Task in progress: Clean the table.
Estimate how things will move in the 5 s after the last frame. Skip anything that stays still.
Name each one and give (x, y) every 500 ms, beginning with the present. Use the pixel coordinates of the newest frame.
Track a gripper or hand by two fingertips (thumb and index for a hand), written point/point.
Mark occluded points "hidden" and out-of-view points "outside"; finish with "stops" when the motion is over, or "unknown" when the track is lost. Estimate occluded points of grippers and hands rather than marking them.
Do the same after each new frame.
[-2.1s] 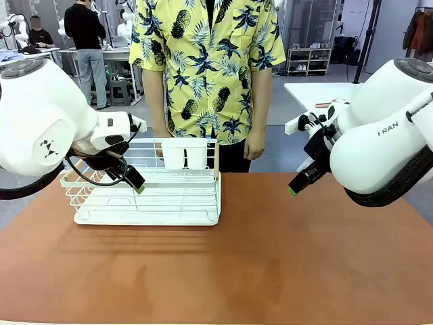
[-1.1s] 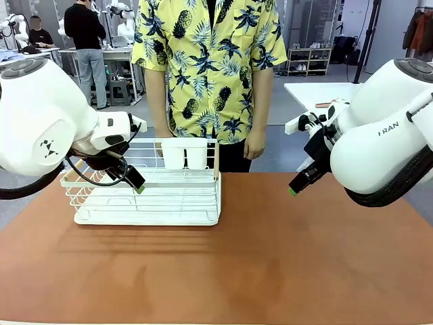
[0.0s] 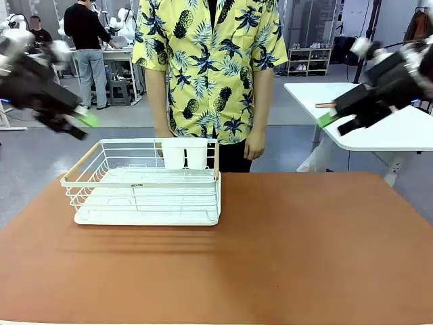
pink-handled lint roller: (334, 104) (334, 104) (334, 104) (334, 104) (334, 104) (334, 104) (334, 104) (337, 101) (325, 98) (258, 100) (194, 104)
hand on the left: (170, 152)/(166, 158) (170, 152)/(166, 158) (170, 152)/(166, 158) (170, 152)/(166, 158) (172, 151)/(168, 158) (193, 151)/(189, 158) (240, 150)/(235, 158) (262, 150)/(256, 157) (251, 142)/(248, 150) (236, 111)/(234, 121) (200, 98)/(193, 110)
hand on the right: (246, 155)/(250, 160) (246, 155)/(250, 159) (247, 155)/(251, 159) (246, 155)/(250, 159) (246, 149)/(250, 153) (267, 130)/(271, 134) (313, 102)/(319, 105) (332, 99)/(335, 102) (324, 94)/(328, 98) (266, 90)/(267, 96) (244, 110)/(244, 118)
robot's left gripper: (96, 127)/(86, 138) outside outside outside stops
robot's right gripper: (338, 132)/(321, 123) (430, 141)/(421, 116) outside outside stops

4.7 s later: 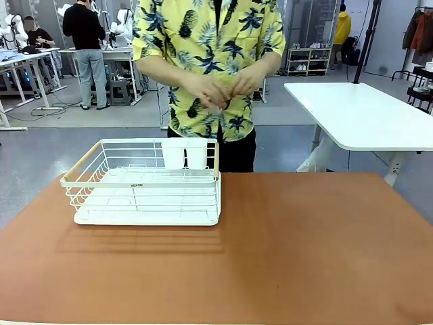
pink-handled lint roller: (219, 102) (177, 106) (142, 109) (133, 109) (125, 112) (118, 115) (111, 118) (106, 120) (104, 122) (105, 124) (106, 126)
hand on the left: (228, 95)/(225, 107) (181, 101)/(171, 113) (141, 105)/(127, 117) (133, 104)/(119, 116) (126, 107)/(111, 119) (118, 110)/(103, 122) (111, 112)/(96, 124) (107, 114)/(93, 126) (106, 116)/(92, 127) (108, 118)/(94, 129) (109, 120)/(96, 131)
hand on the right: (233, 87)/(231, 95) (251, 126)/(252, 132) (269, 157)/(272, 162) (281, 159)/(282, 165) (273, 160)/(274, 165) (265, 160)/(267, 166) (259, 160)/(260, 167) stops
robot's left gripper: outside outside outside outside outside outside (22, 87)/(6, 126) (59, 93)/(44, 130) (78, 98)/(65, 134) (91, 109)/(78, 143) (95, 108)/(84, 140)

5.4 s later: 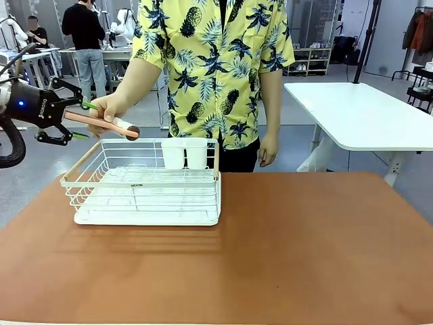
white wire dish rack: (144, 181) (144, 181) (144, 181) (144, 181) (144, 181) (144, 181) (144, 179) (143, 178) (171, 152) (198, 131) (214, 124)
hand on the left: (108, 120)/(96, 130) (106, 119)/(96, 130) (105, 119)/(95, 131) (105, 121)/(97, 132) (115, 131)/(108, 139) (140, 151)/(136, 159) (123, 155)/(117, 165) (106, 160)/(97, 170) (128, 136)/(119, 147) (154, 121)/(145, 132) (168, 117)/(161, 129)
hand on the right: (260, 160)/(262, 167) (260, 160)/(261, 166) (259, 159)/(260, 166) (258, 160)/(259, 166) (253, 161)/(254, 167) (241, 161)/(243, 168) (228, 161)/(234, 173) (214, 161)/(226, 177) (235, 141)/(243, 159) (257, 125)/(262, 142) (269, 118)/(274, 134)
robot's left gripper: (96, 111)/(89, 135) (96, 121)/(94, 127) stops

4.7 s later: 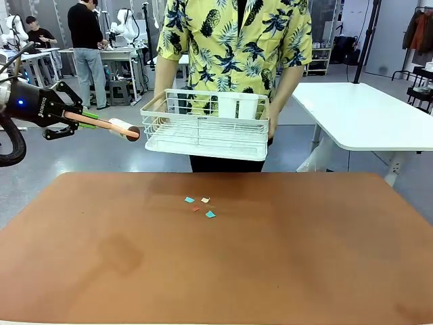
white wire dish rack: (206, 125) (220, 124) (206, 119) (199, 118) (201, 117) (209, 117) stops
pink-handled lint roller: (106, 125) (106, 125) (104, 135) (114, 149) (127, 162) (146, 178) (156, 194) (174, 198) (211, 198) (232, 198) (229, 196)
blue paper scrap: (210, 215) (210, 215) (210, 215) (210, 215) (210, 215) (210, 215) (210, 215) (210, 215) hidden hidden (245, 207)
hand on the left: (163, 118)/(154, 130) (172, 116)/(166, 129) (161, 114)/(154, 124) (154, 111)/(147, 122) (156, 110)/(149, 121) (165, 109)/(158, 121) stops
hand on the right: (264, 121)/(269, 138) (272, 116)/(278, 131) (260, 110)/(264, 124) (251, 107)/(256, 121) (253, 107)/(257, 121) (262, 108)/(266, 122) (265, 108)/(269, 122) (265, 108)/(270, 122) (264, 109)/(268, 122) stops
robot's left gripper: (96, 118)/(94, 126) (96, 118)/(94, 126) (92, 124)/(87, 129) (114, 148)/(110, 151) (115, 147)/(110, 151) (139, 167)/(135, 170) (146, 183)/(142, 186) (165, 190)/(161, 193) (203, 190)/(199, 193) (224, 189)/(219, 192) (223, 186)/(218, 190)

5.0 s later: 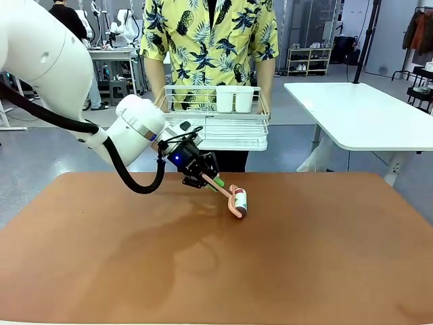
white wire dish rack: (211, 118) (211, 118) (213, 118) (215, 118) (214, 118) (211, 118) (210, 129) (211, 146) (212, 164) (212, 178) (212, 183)
pink-handled lint roller: (229, 196) (231, 149) (213, 153) (96, 129) (47, 124) stops
blue paper scrap: (245, 207) (248, 158) (227, 167) (111, 151) (63, 149) stops
hand on the left: (166, 110)/(160, 121) (166, 110)/(160, 122) (168, 110)/(162, 122) (169, 110)/(163, 122) (169, 110)/(162, 123) (166, 110)/(159, 122) (162, 117)/(155, 129) (157, 128)/(149, 141) (152, 140)/(144, 154) (149, 153)/(141, 166) (158, 156)/(152, 167)
hand on the right: (261, 109)/(266, 123) (261, 109)/(266, 123) (264, 109)/(269, 123) (265, 109)/(270, 123) (265, 109)/(270, 123) (262, 109)/(267, 122) (263, 116)/(269, 130) (268, 130)/(275, 144) (273, 143)/(281, 158) (276, 156)/(284, 169) (276, 158)/(282, 168)
robot's left gripper: (223, 186)/(218, 190) (223, 140)/(218, 144) (210, 140)/(204, 143) (74, 98)/(65, 99) (37, 114)/(27, 116) (40, 111)/(31, 113) stops

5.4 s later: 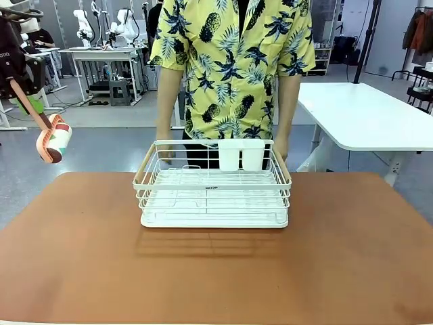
pink-handled lint roller: (47, 127) (55, 131) (78, 136) (87, 154) (87, 172) (90, 182) (89, 186) (87, 191) (86, 196) (86, 201) (85, 206)
blue paper scrap: hidden hidden (78, 151) (74, 165) (72, 180) (75, 188) (76, 193) (75, 197) hidden hidden hidden
blue paper scrap: (63, 150) hidden hidden hidden hidden hidden hidden hidden hidden hidden (101, 193)
hand on the left: (170, 154)/(168, 162) (175, 155)/(174, 164) (160, 154)/(159, 163) (162, 150)/(160, 158) (175, 149)/(172, 157) (181, 150)/(178, 158) stops
hand on the right: (276, 154)/(279, 162) (266, 151)/(269, 160) (244, 147)/(247, 156) (240, 146)/(243, 155) (249, 147)/(252, 155) (256, 147)/(259, 156) (256, 147)/(259, 156) (254, 147)/(257, 156) stops
robot's left gripper: (40, 112)/(30, 113) (43, 113)/(33, 115) (78, 126)/(71, 130) (77, 139)/(76, 145) (82, 169)/(81, 174) (84, 173)/(82, 179) (85, 175)/(82, 184) (84, 170)/(74, 191) (72, 176)/(58, 200) (69, 174)/(53, 197) (70, 175)/(54, 198)

